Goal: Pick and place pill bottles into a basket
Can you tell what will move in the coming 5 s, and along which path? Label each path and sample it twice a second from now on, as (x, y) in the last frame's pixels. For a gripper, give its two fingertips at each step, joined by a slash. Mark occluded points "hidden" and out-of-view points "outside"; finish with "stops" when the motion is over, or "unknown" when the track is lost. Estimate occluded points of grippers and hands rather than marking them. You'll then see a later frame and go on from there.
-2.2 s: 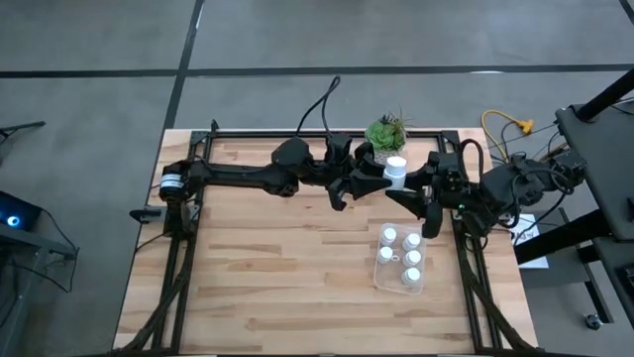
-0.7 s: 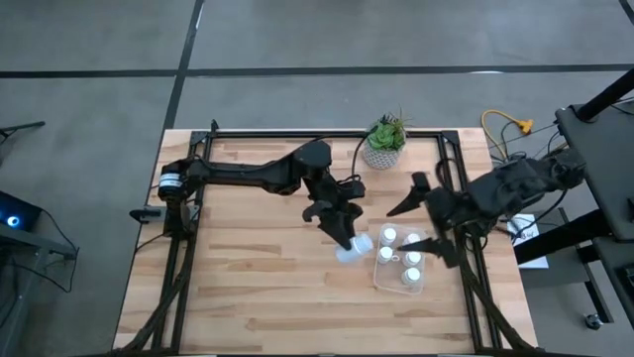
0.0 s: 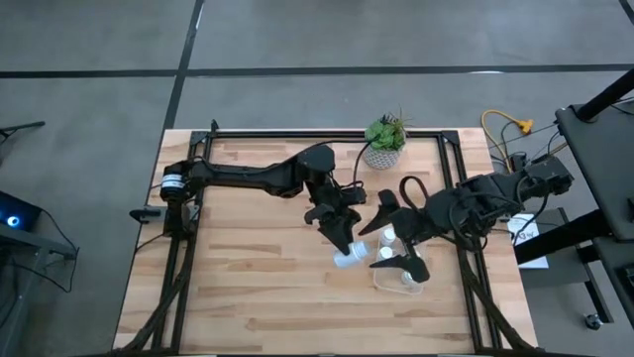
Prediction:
white pill bottle: (351, 254) (351, 255) (374, 246) hidden hidden hidden hidden hidden hidden hidden hidden
left gripper: (348, 255)/(354, 246) (348, 255)/(354, 246) (353, 252)/(361, 248) (345, 221)/(350, 211) (328, 170)/(326, 149) (311, 157)/(307, 133) (295, 169)/(291, 147) (280, 181)/(276, 162) (267, 188)/(263, 168) (254, 193)/(252, 172) (242, 198)/(241, 177)
right gripper: (358, 235)/(369, 266) (352, 237)/(358, 263) (374, 232)/(382, 251) (384, 235)/(390, 252) (384, 244)/(389, 260) (384, 251)/(388, 267) (384, 257)/(388, 273) (384, 263)/(387, 279) stops

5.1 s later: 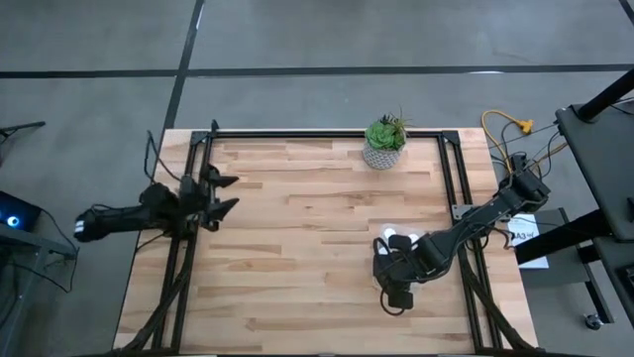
left gripper: (240, 199)/(239, 178) (244, 208)/(245, 186) (248, 214)/(250, 192) stops
right gripper: (384, 264)/(387, 280) (384, 264)/(387, 280) (383, 265)/(386, 280) (380, 265)/(383, 280) (378, 265)/(381, 283) (364, 260)/(367, 281) (343, 220)/(344, 239) (340, 203)/(342, 221) (344, 196)/(346, 216) (354, 184)/(355, 206) (399, 173)/(402, 194)

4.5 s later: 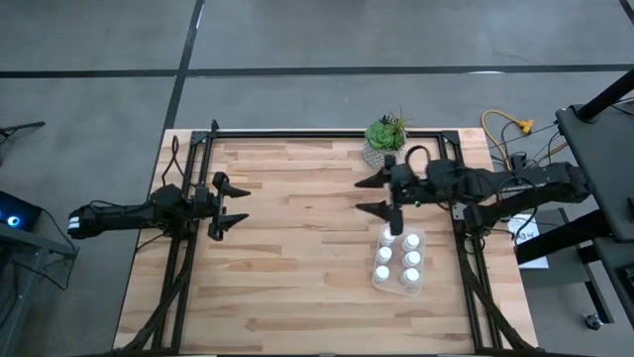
right gripper: (354, 184)/(355, 206) (399, 173)/(402, 194) (414, 179)/(418, 199) (432, 180)/(438, 201) (418, 196)/(423, 215) (399, 209)/(402, 227) stops

